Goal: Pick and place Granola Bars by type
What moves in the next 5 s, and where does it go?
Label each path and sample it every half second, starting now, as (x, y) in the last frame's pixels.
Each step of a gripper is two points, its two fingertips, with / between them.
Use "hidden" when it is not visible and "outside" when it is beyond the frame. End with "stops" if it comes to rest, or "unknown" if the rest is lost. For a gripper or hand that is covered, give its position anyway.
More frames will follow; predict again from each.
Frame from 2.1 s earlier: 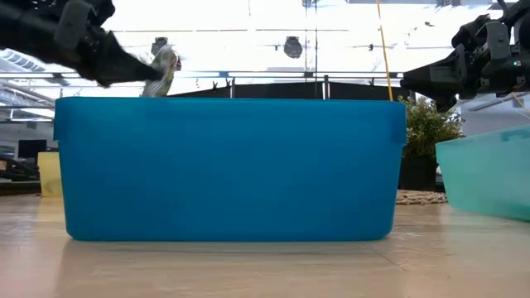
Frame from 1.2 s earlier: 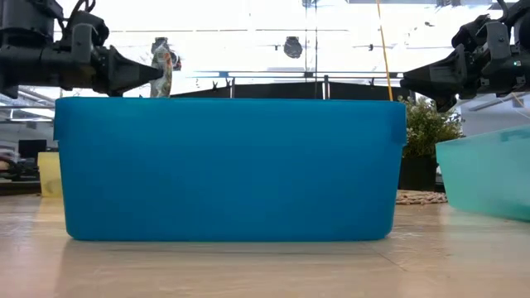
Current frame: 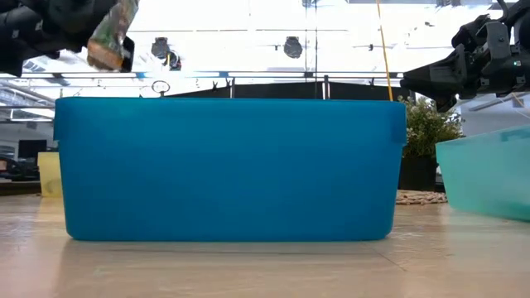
green-wrapped granola bar: (117, 22) (171, 50) (206, 82) (229, 108) hidden hidden hidden hidden hidden hidden hidden
robot's left gripper: outside (184, 21)/(184, 21) (237, 48)/(237, 48) (221, 109)/(221, 109) (249, 77)/(241, 64) outside outside outside outside outside outside

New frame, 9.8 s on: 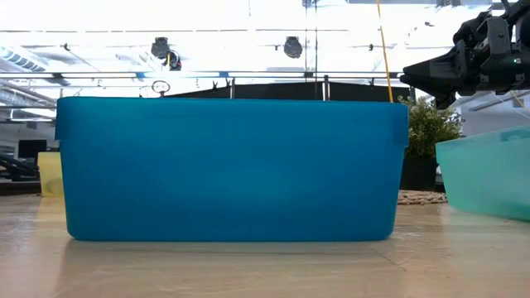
blue and orange wrapped granola bar: hidden (10, 147) (97, 74) (202, 57) (237, 68) (252, 95) hidden hidden hidden hidden hidden
robot's left gripper: outside outside (109, 84)/(110, 83) (227, 58)/(227, 57) (261, 43)/(262, 41) (256, 100)/(256, 99) (245, 174)/(246, 174) (242, 186)/(242, 186) (251, 179)/(254, 177) (258, 114)/(263, 94) (215, 11)/outside

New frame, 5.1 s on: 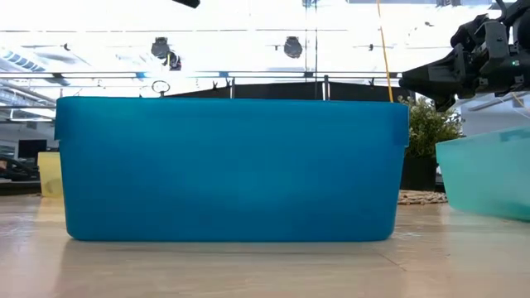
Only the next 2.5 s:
robot's left gripper: (203, 4)/outside (157, 42)/(155, 28) (137, 58)/(127, 41) (123, 90)/(111, 75) (118, 87)/(103, 72) (118, 73)/(97, 59)

